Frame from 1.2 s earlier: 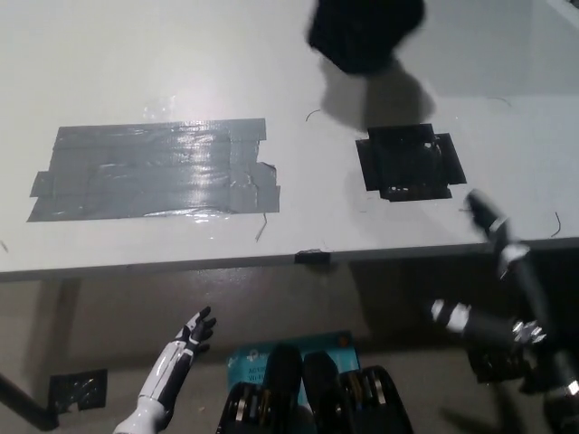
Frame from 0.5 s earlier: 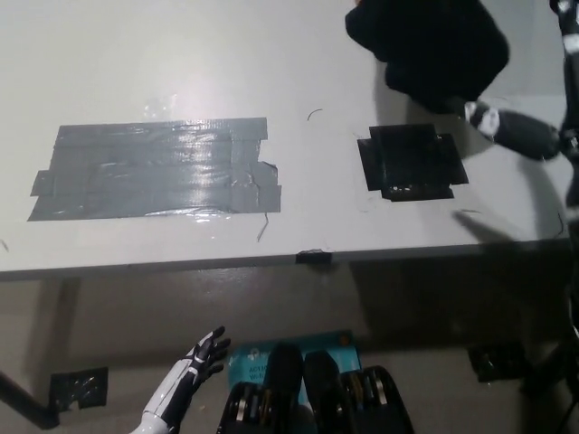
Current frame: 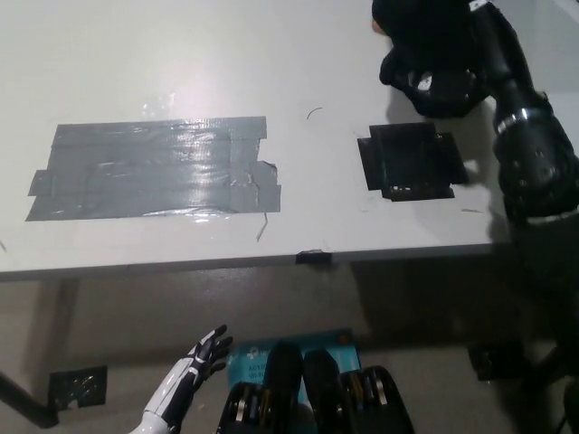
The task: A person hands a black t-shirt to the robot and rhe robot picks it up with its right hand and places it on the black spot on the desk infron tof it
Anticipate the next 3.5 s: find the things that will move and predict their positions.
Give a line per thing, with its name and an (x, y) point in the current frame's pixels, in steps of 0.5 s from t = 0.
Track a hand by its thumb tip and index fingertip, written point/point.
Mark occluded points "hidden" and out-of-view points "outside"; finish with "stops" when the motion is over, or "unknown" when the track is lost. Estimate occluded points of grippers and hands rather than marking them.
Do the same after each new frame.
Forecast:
black t-shirt: (438, 39) (456, 43) (468, 48) (446, 74) (390, 155) (387, 159) stops
left robot hand: (211, 340)/(225, 326) (212, 335)/(226, 321) (214, 332)/(227, 317) (216, 331)/(229, 316) (221, 332)/(233, 316) stops
right robot hand: (398, 78)/(441, 0) (408, 36)/(452, 0) (417, 10)/(464, 0) (409, 58)/(426, 26) (385, 188)/(371, 134) (380, 192)/(363, 115) (377, 165)/(372, 65) (397, 197)/(404, 81)

